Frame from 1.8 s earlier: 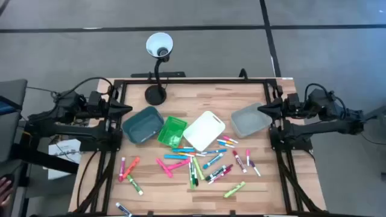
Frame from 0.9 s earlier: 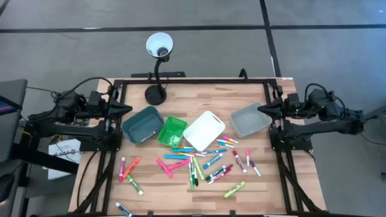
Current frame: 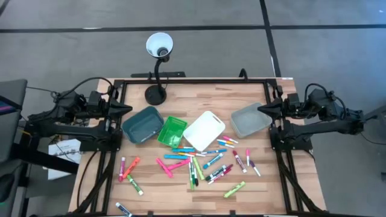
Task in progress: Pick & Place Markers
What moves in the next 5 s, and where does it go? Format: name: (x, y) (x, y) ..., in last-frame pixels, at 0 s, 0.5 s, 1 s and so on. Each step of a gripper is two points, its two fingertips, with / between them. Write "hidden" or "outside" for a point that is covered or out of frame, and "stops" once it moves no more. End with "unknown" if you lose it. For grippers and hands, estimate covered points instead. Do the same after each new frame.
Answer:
maroon dry-erase marker: (239, 161) (239, 161) (239, 161) (239, 161) (239, 161) (239, 161) (239, 161) hidden (230, 146) hidden hidden
robot's left gripper: (134, 108)/(134, 108) (134, 108)/(134, 108) (142, 110)/(142, 110) (166, 144)/(166, 145) (168, 145)/(168, 146) (170, 137)/(170, 141) stops
robot's right gripper: (257, 109)/(257, 109) (257, 109)/(257, 109) (257, 107)/(257, 107) (256, 109)/(256, 109) (228, 132)/(228, 130) (228, 156)/(228, 150) (235, 160)/(237, 155) (236, 160)/(238, 155) (230, 154)/(231, 152) (243, 116)/(244, 114) (246, 119)/(247, 116)

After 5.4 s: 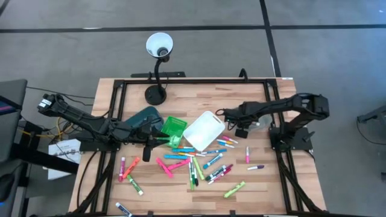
thin plum marker: (223, 172) (223, 172) (223, 172) (223, 172) hidden (231, 185) (231, 186) (230, 184) (227, 181) (224, 177) (222, 174)
thin red marker: (220, 176) (220, 176) (220, 176) (220, 176) (223, 181) (229, 190) (229, 190) (228, 189) stops
robot's left gripper: (170, 136)/(170, 141) (170, 137)/(170, 141) (170, 137)/(170, 141) (176, 143)/(176, 147) (182, 145)/(182, 149) stops
robot's right gripper: (243, 122)/(244, 120) (241, 122)/(243, 115) (234, 137)/(235, 130) (217, 176)/(216, 169) (216, 175)/(215, 171) (214, 169)/(213, 167) (236, 129)/(236, 126) (251, 117)/(251, 114) (247, 119)/(248, 117) (249, 122)/(250, 118) (247, 117)/(249, 112)

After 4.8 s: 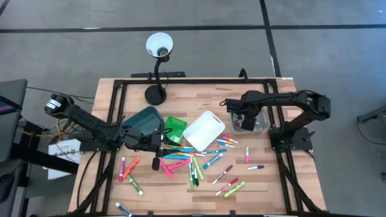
teal dry-erase marker: (213, 161) (213, 161) (213, 161) (212, 159) (211, 157) (230, 131) hidden hidden hidden (244, 115) (244, 115)
thin plum marker: (223, 175) (220, 172) (218, 170) stops
robot's left gripper: (181, 146)/(181, 150) (183, 143)/(183, 147) (184, 139)/(184, 148) (184, 139)/(184, 147) (184, 139)/(184, 147) (184, 139)/(184, 147) (184, 139)/(184, 147) (184, 139)/(184, 147) (184, 140)/(184, 147) (181, 147)/(181, 154) (168, 160)/(168, 167)
robot's right gripper: (252, 117)/(254, 111) (230, 137)/(231, 130) (219, 160)/(218, 152) (213, 164)/(212, 158) (211, 159)/(211, 157) (235, 132)/(235, 130) (246, 123)/(248, 121) (243, 122)/(245, 120) (239, 119)/(242, 115) (230, 129)/(231, 125) (213, 147)/(212, 142)

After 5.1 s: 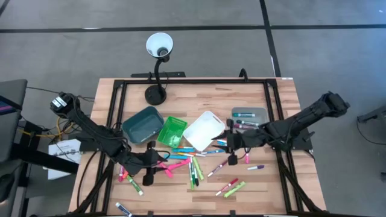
pink highlighter: (164, 168) (164, 168) (163, 168) (167, 165) (159, 129) hidden hidden (141, 123) stops
robot's left gripper: (168, 162)/(168, 169) (162, 161)/(161, 168) (162, 163)/(162, 169) (165, 163)/(165, 166) (156, 124)/(158, 127) (144, 125)/(146, 127) (143, 123)/(147, 128) (152, 139)/(155, 144) (143, 169)/(145, 173) (133, 166)/(135, 170) (132, 164)/(133, 165)
robot's right gripper: (211, 144)/(211, 139) (209, 129)/(209, 124) (208, 126)/(209, 121) (208, 130)/(209, 126) (209, 131)/(209, 126) (209, 135)/(209, 130) (210, 137)/(210, 132) (199, 145)/(198, 137) (196, 145)/(195, 136) stops

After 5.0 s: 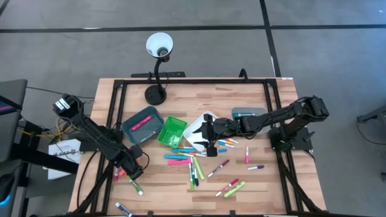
orange highlighter: (130, 166) (144, 144) (149, 127) stops
green dry-erase marker: (135, 184) (143, 195) (146, 200) stops
robot's left gripper: (132, 164)/(133, 165) (153, 149)/(154, 151) (146, 119)/(148, 121) (144, 120)/(147, 124) (151, 129)/(154, 132) (126, 171)/(130, 173) (117, 164)/(121, 166) (117, 165)/(121, 167) (124, 167)/(126, 168) (154, 160)/(156, 161) (178, 134)/(179, 137)

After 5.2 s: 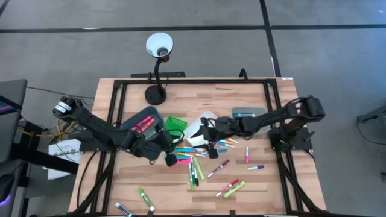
magenta dry-erase marker: hidden hidden (188, 141) (202, 135) (215, 127) hidden hidden (248, 128) stops
robot's left gripper: (182, 137)/(183, 140) (188, 143)/(188, 146) (188, 141)/(189, 144) (188, 136)/(189, 141) (186, 131)/(188, 138) (187, 133)/(189, 138) (188, 131)/(190, 136) (188, 131)/(190, 136) (188, 132)/(189, 138) (183, 153)/(183, 160) (170, 180)/(168, 187)
robot's right gripper: (192, 148)/(190, 139) (184, 154)/(182, 146) (183, 148)/(183, 146) (197, 140)/(197, 137) (229, 115)/(231, 113) (249, 122)/(250, 120) (246, 125)/(247, 123) (248, 127)/(249, 124) (246, 125)/(249, 120) (210, 140)/(210, 132) (196, 150)/(195, 142)

